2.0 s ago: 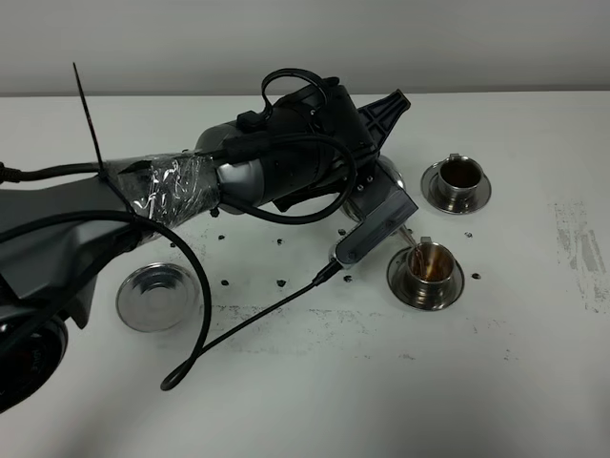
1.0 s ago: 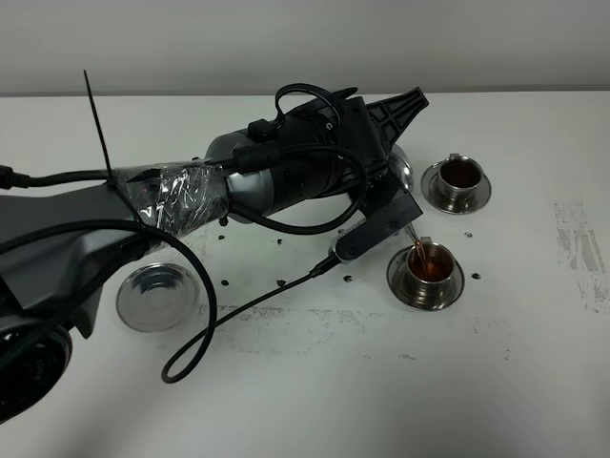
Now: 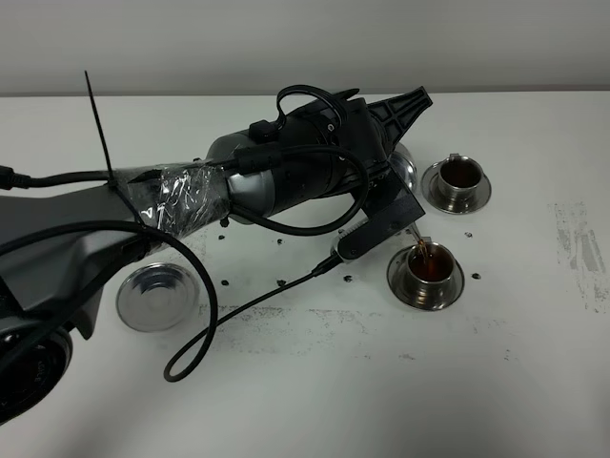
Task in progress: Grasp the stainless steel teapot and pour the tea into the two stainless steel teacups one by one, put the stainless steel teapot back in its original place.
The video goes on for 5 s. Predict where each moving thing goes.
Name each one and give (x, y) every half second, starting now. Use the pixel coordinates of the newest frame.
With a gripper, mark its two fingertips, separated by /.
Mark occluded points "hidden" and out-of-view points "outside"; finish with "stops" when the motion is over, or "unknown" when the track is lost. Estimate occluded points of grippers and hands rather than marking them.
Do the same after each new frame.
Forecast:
stainless steel teapot: (380, 179) (379, 175) (379, 177) (381, 182) (381, 181) (376, 183) (367, 196) (355, 229) (343, 261) (317, 257) (240, 226)
black robot gripper: (367, 142)/(356, 152) (366, 138)/(355, 147) (368, 141)/(356, 150) (370, 147)/(359, 155) (364, 148)/(353, 158) (347, 159)/(337, 171) (329, 184)/(322, 196) (314, 227)/(312, 240) (300, 271)/(302, 284) (274, 273)/(280, 285) (200, 252)/(210, 261)

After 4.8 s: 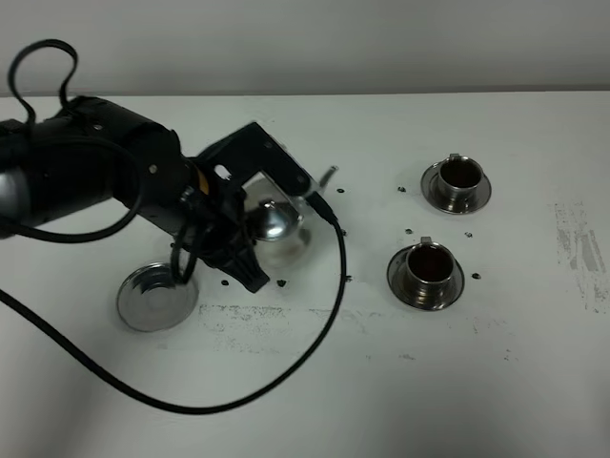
stainless steel teapot: (273, 223) (174, 232) (152, 246) (139, 258) (147, 267) (153, 275) stops
black robot gripper: (231, 244)/(239, 255) (137, 268)/(150, 274) (116, 284)/(129, 290) (103, 297)/(116, 304) (111, 305)/(123, 311) (116, 311)/(129, 318) (116, 313)/(129, 320) (115, 313)/(129, 320) (110, 311)/(132, 322) (107, 310)/(133, 323) (105, 310)/(133, 324)

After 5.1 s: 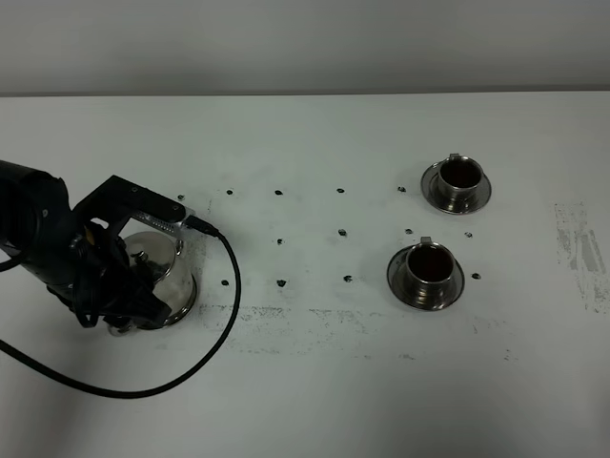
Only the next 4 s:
black robot gripper: (105, 310)/(132, 324) (83, 284)/(121, 294) (55, 278)/(97, 285) outside outside outside outside outside outside

